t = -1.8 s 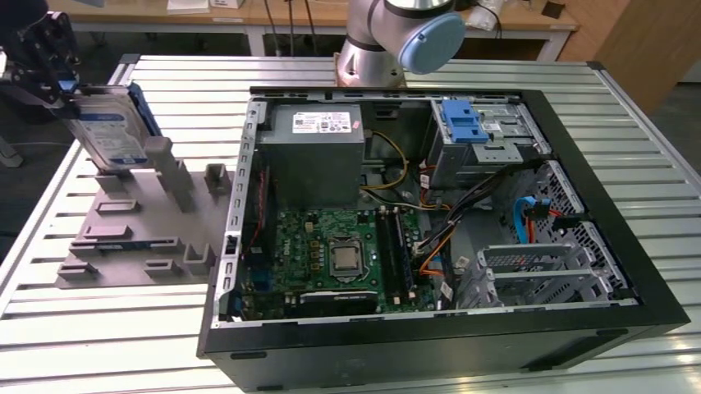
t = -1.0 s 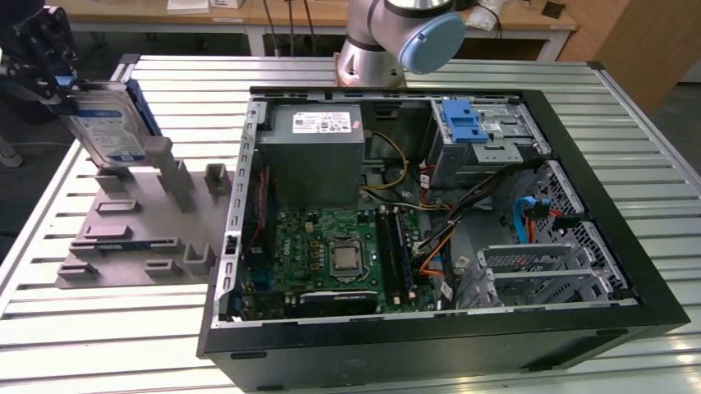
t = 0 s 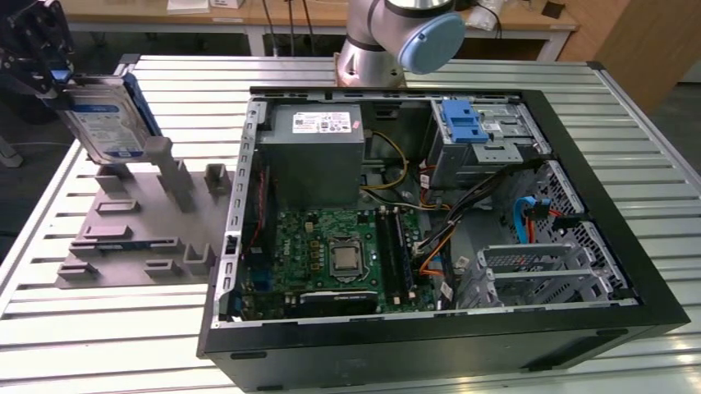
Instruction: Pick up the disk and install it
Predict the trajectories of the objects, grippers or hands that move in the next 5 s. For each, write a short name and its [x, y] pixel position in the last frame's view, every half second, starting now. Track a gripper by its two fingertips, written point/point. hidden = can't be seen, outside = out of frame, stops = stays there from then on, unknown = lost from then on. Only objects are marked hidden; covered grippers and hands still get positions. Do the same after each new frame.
hard disk in blue caddy: [106, 119] [105, 117] [104, 115] [103, 113] [102, 111] [102, 109] [100, 106] [98, 103] [96, 99] [94, 96] [92, 92]
black robot gripper: [62, 106]/[67, 97] [60, 103]/[65, 95] [59, 101]/[63, 92] [57, 99]/[62, 90] [56, 97]/[60, 88] [54, 95]/[59, 86] [52, 91]/[57, 82] [50, 87]/[54, 79] [47, 83]/[51, 75] [44, 79]/[48, 71] [41, 76]/[45, 67]

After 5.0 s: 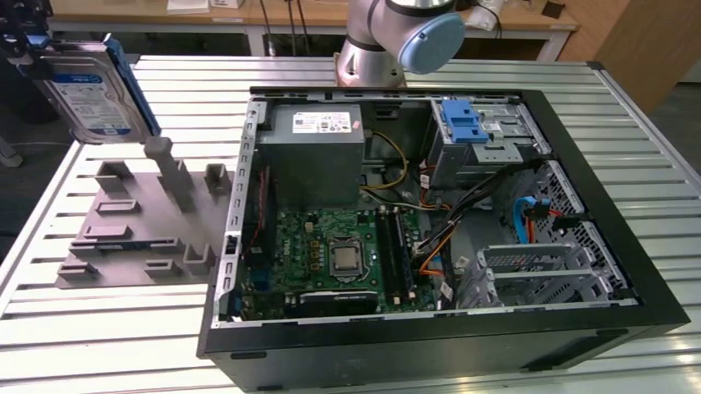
hard disk in blue caddy: [92, 92] [90, 88] [87, 85] [85, 82] [83, 80] [81, 78] [79, 76] [76, 70] [71, 63] [68, 58] [65, 52]
black robot gripper: [41, 76]/[45, 67] [37, 72]/[41, 63] [34, 68]/[38, 59] [31, 64]/[35, 55] [28, 61]/[33, 53] [26, 59]/[31, 50] [23, 56]/[27, 47] [19, 50]/[23, 42] [12, 42]/[17, 33] [8, 36]/[12, 27] [4, 29]/[8, 20]

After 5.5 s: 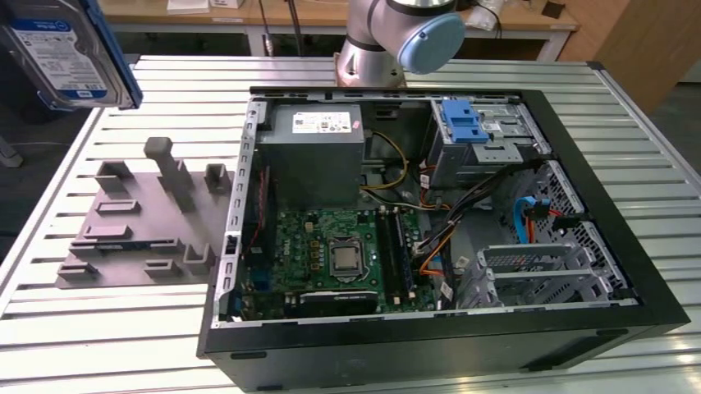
hard disk in blue caddy: [61, 46] [58, 40] [55, 36] [53, 31] [52, 28] [51, 28] [51, 30] [59, 32] [67, 34] [69, 37] [73, 38]
black robot gripper: [0, 22]/[4, 13] outside outside outside outside outside outside outside [1, 5]/[6, 0] [3, 7]/[7, 0] [7, 10]/[11, 1]

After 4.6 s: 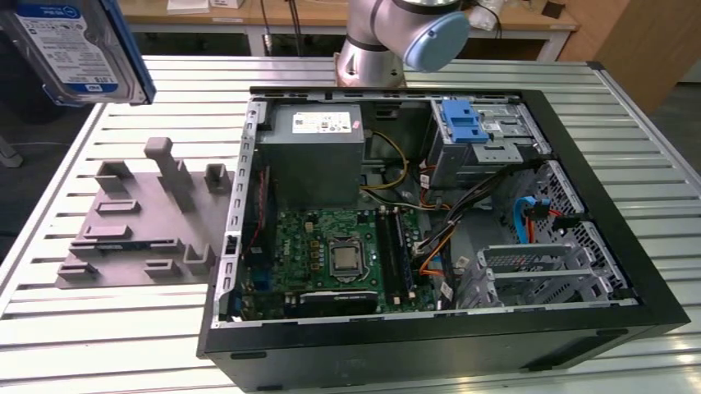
hard disk in blue caddy: [69, 37] [74, 39] [79, 41] [82, 45] [83, 48] [84, 50] [87, 53] [90, 56] [93, 59] [101, 62] [115, 63]
black robot gripper: [3, 8]/[8, 0] [8, 10]/[12, 2] [13, 13]/[18, 4] [15, 17]/[20, 9] [16, 21]/[21, 12] [17, 24]/[21, 15] [20, 27]/[24, 18] [22, 30]/[27, 21] [25, 33]/[30, 24] [34, 35]/[38, 26] [50, 36]/[55, 27]

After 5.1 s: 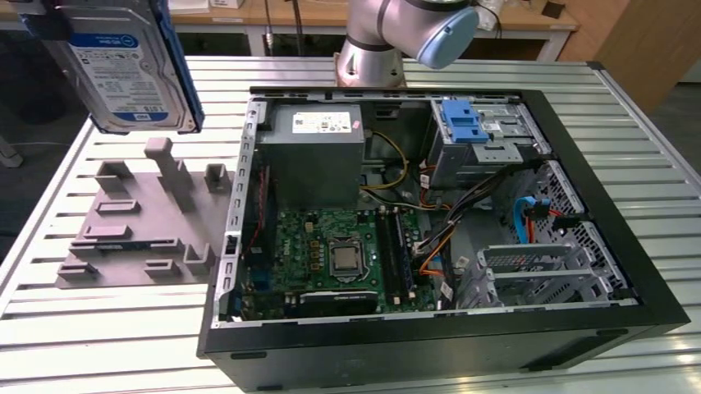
hard disk in blue caddy: [117, 63] [132, 63] [147, 64] [164, 64] [181, 64] [198, 64] [216, 65] [234, 65] [253, 65] [272, 66] [289, 66]
black robot gripper: [54, 36]/[58, 27] [70, 37]/[74, 28] [88, 37]/[92, 29] [107, 38]/[111, 29] [126, 38]/[130, 29] [145, 38]/[149, 29] [165, 39]/[168, 30] [186, 39]/[189, 30] [207, 40]/[209, 31] [228, 41]/[230, 32] [246, 41]/[248, 32]

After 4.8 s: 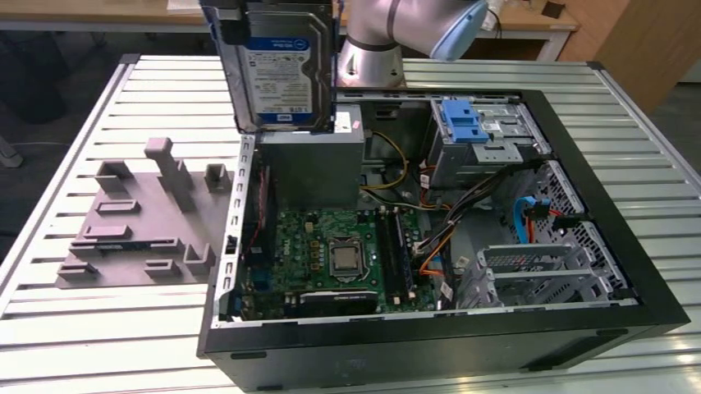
hard disk in blue caddy: [279, 66] [302, 67] [317, 68] [331, 69] [342, 71] [353, 73] [368, 76] [377, 77] [378, 78] [378, 78] [379, 84]
black robot gripper: [237, 41]/[239, 32] [261, 42]/[262, 33] [277, 43]/[279, 34] [292, 45]/[294, 36] [304, 49]/[305, 40] [317, 51]/[318, 42] [334, 54]/[334, 45] [343, 56]/[343, 47] [344, 56]/[344, 47] [344, 56]/[344, 47] [345, 62]/[345, 54]

